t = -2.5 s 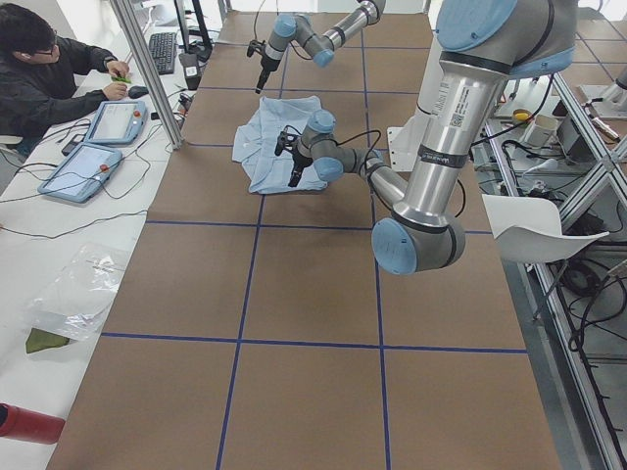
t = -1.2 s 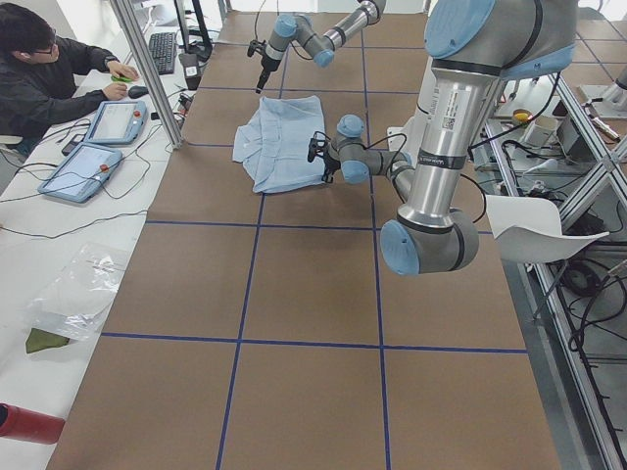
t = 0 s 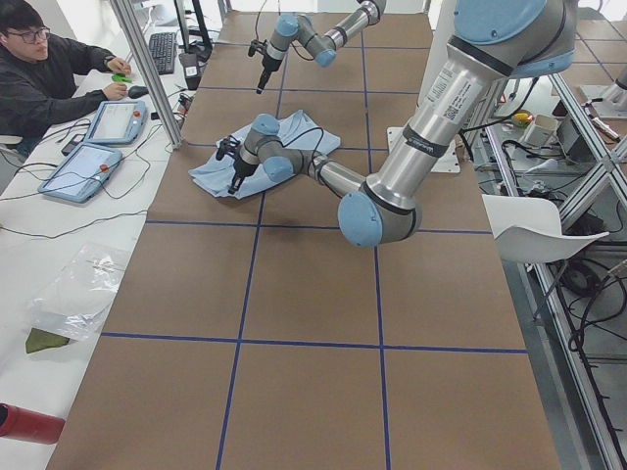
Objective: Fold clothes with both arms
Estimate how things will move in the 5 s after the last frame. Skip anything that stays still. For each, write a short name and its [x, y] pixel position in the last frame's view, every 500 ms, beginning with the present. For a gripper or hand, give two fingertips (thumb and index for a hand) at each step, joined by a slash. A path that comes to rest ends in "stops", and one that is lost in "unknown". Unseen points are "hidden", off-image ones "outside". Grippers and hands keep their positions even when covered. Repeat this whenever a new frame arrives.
light blue shirt: [265, 155] [258, 159] [252, 163] [252, 163] [252, 163] [252, 163] [252, 163] [252, 163] [252, 163] [259, 159] [272, 153]
hand on the right: [121, 73]/[128, 75] [115, 71]/[122, 73] [110, 69]/[117, 71] [110, 70]/[117, 71] [113, 71]/[120, 72] stops
robot's left gripper: [232, 193]/[232, 193] [200, 184]/[201, 184] [206, 188]/[214, 175] [213, 192]/[224, 173] [215, 195]/[226, 176] stops
robot's right gripper: [259, 93]/[264, 82] [261, 94]/[266, 84] [266, 103]/[272, 93] [278, 119]/[287, 110] [288, 127]/[297, 117] [293, 130]/[301, 120] [296, 132]/[303, 122] [297, 132]/[303, 124] [298, 130]/[301, 127] [300, 123]/[300, 123] [312, 112]/[312, 112]

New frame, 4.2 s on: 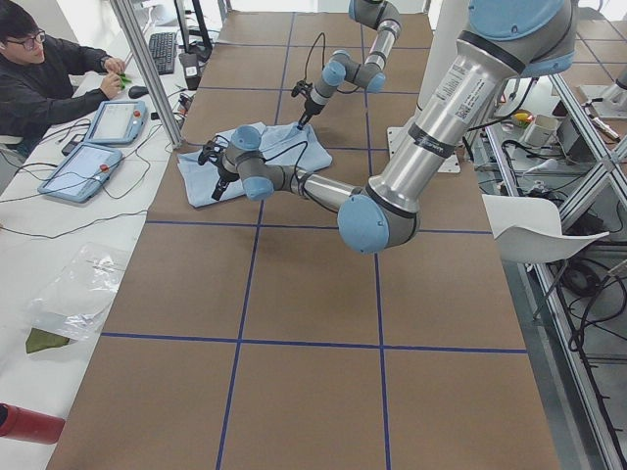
light blue shirt: [252, 163] [265, 156] [277, 151] [282, 149] [287, 148] stops
robot's right gripper: [299, 128]/[299, 128] [303, 116]/[303, 116] [323, 114]/[323, 113] [340, 116]/[340, 116] [339, 113]/[342, 106] [314, 111]/[319, 97] [312, 127]/[313, 110] [325, 134]/[323, 116] [329, 135]/[325, 116] stops

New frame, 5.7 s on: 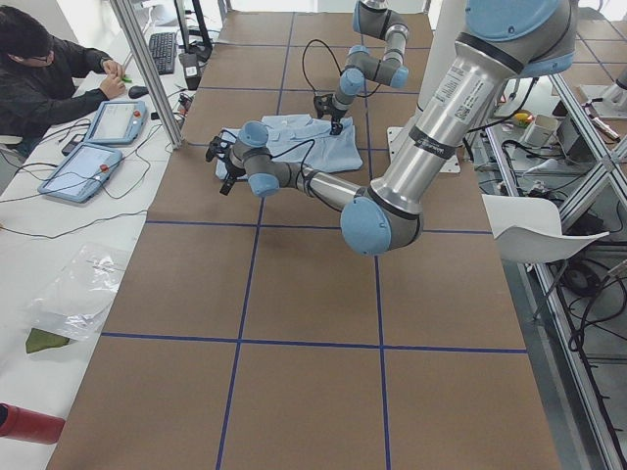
robot's right gripper: [332, 133]/[327, 115] [335, 135]/[330, 116] [336, 134]/[331, 115] [330, 127]/[325, 109] [324, 122]/[319, 103] [327, 108]/[324, 90] [328, 104]/[325, 86] [317, 117]/[315, 101] [308, 130]/[304, 113] [302, 131]/[297, 119] [299, 126]/[299, 125]

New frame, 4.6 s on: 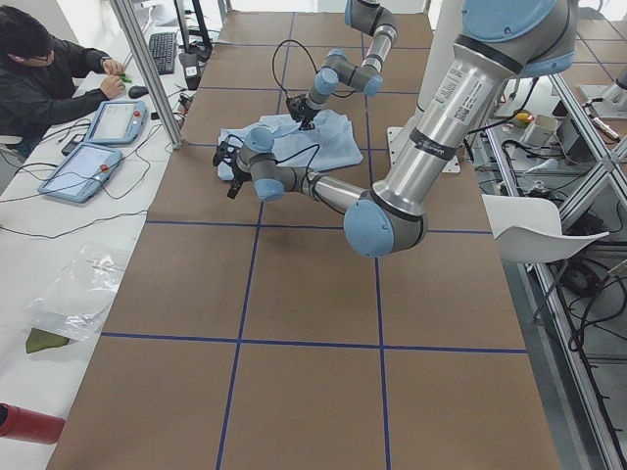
robot's left gripper: [231, 196]/[240, 176] [231, 196]/[240, 177] [231, 197]/[240, 177] [231, 197]/[240, 177] [241, 186]/[249, 165] [298, 161]/[302, 139] [343, 161]/[342, 141] [357, 168]/[354, 153] stops
robot's right gripper: [301, 129]/[298, 122] [298, 125]/[298, 125] [294, 112]/[294, 111] [297, 108]/[296, 103] [294, 115]/[293, 100] [299, 106]/[300, 94] stops

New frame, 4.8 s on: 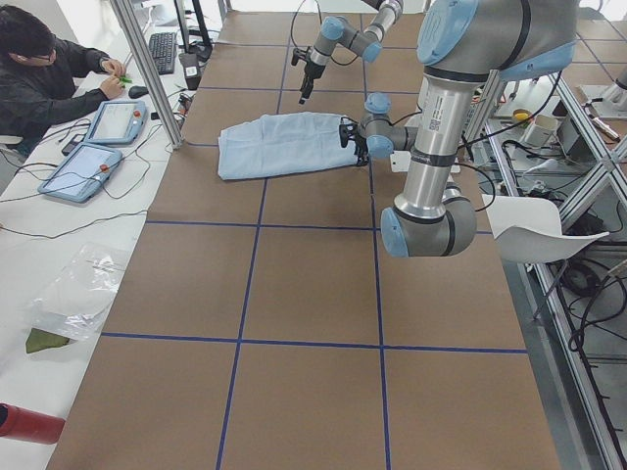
robot's right gripper: [301, 103]/[302, 92] [301, 103]/[302, 92] [301, 103]/[302, 92] [301, 103]/[302, 92] [301, 104]/[302, 92] [301, 103]/[303, 93] [314, 110]/[319, 101] [337, 121]/[346, 113] [347, 126]/[356, 119] [346, 127]/[354, 121] [344, 127]/[351, 122]

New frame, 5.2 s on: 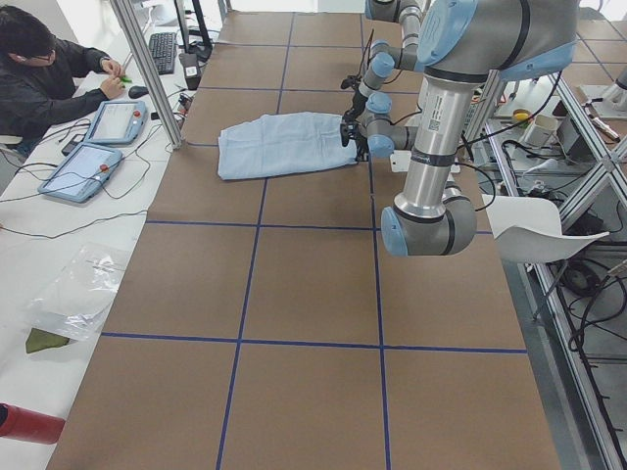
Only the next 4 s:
light blue shirt: [289, 145] [289, 145] [300, 143] [311, 140] [316, 141] [312, 144] [309, 147] [305, 148] [302, 147]
robot's left gripper: [357, 160]/[357, 160] [357, 160]/[357, 160] [359, 148]/[359, 148] [372, 120]/[372, 120] [373, 115]/[373, 115] [338, 130]/[338, 130] [308, 142]/[308, 142] [285, 154]/[285, 154] [273, 159]/[273, 158]
robot's right gripper: [344, 127]/[350, 123] [346, 126]/[346, 126] [346, 117]/[346, 117] [366, 93]/[366, 93] [366, 88]/[366, 88] [337, 98]/[337, 98] [313, 112]/[313, 112] [294, 114]/[294, 114] [278, 119]/[279, 119]

